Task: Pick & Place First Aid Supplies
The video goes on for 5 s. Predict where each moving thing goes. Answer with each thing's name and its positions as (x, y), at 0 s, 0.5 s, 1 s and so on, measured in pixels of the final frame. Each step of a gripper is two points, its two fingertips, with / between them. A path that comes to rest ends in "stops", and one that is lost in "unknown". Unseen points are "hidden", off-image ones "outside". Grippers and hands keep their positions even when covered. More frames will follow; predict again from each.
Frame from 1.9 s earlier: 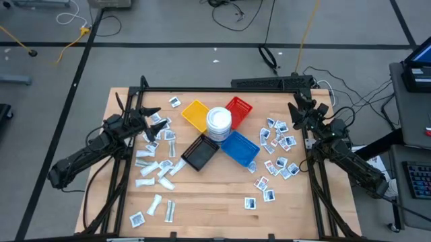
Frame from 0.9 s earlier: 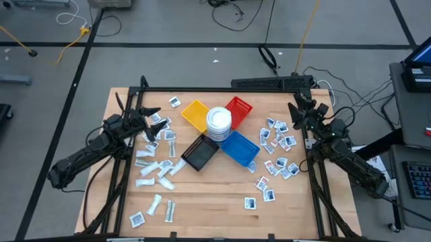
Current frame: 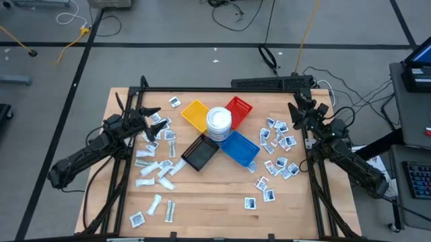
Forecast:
robot's right gripper: (289, 103)/(294, 96) (287, 108)/(292, 97) (284, 99)/(290, 89) (280, 103)/(288, 96) (279, 119)/(289, 116) (274, 126)/(284, 121) (273, 141)/(282, 131) (269, 152)/(278, 142) (264, 155)/(271, 145) (264, 154)/(270, 146) (268, 152)/(271, 149)

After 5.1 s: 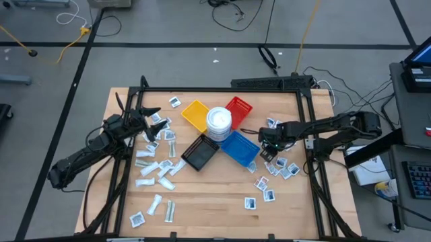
small white antiseptic packet: (269, 149) (269, 147) (270, 146) (264, 130) (253, 114) (240, 105) (238, 109) stops
robot's right gripper: (268, 152)/(270, 149) (271, 151)/(271, 151) (274, 145)/(274, 145) (272, 129)/(272, 129) (254, 111)/(254, 111) (242, 103)/(242, 103) (239, 108)/(240, 107) (237, 106)/(241, 102) (245, 106)/(248, 102) (260, 123)/(265, 120) (272, 131)/(278, 130)

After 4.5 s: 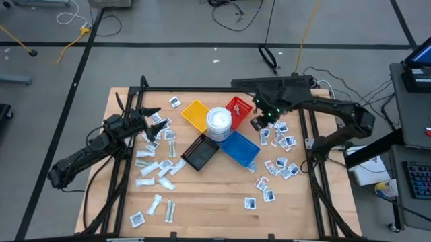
robot's right gripper: (260, 123)/(265, 120) (272, 131)/(278, 130) (273, 136)/(278, 135) (271, 138)/(276, 137) (275, 138)/(275, 138) (273, 138)/(276, 138) (270, 136)/(275, 135) (272, 135)/(277, 134) (275, 138)/(280, 137) (275, 138)/(275, 138) (274, 130)/(274, 130)

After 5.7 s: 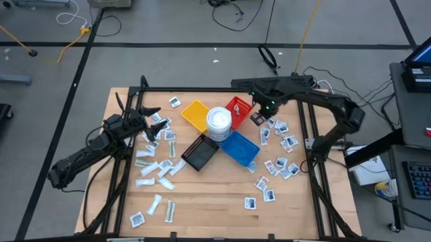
white and red packet: (263, 119) (245, 107) (240, 109) (238, 113) (235, 114) stops
robot's right gripper: (266, 114)/(266, 114) (246, 101)/(246, 101) (239, 105)/(239, 105) (236, 107)/(237, 106) (236, 107)/(240, 103) (245, 101)/(250, 98) (257, 115)/(262, 111) (278, 130)/(283, 127) (279, 134)/(284, 131) (277, 136)/(282, 133) (280, 135)/(280, 135)

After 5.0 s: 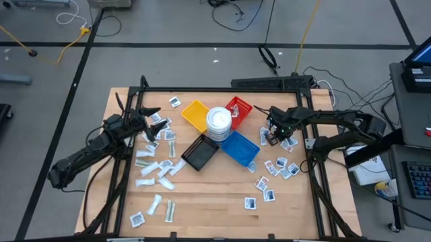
small white printed packet: hidden (285, 136) (284, 128) (272, 121) (257, 113) (244, 107) (242, 110) stops
robot's right gripper: (280, 135)/(280, 135) (285, 133)/(285, 133) (286, 125)/(286, 125) (276, 119)/(276, 119) (255, 104)/(255, 104) (246, 104)/(246, 104) (241, 107)/(242, 107) (239, 108)/(243, 105) (243, 103)/(247, 100) (256, 123)/(260, 119) (283, 140)/(287, 136)

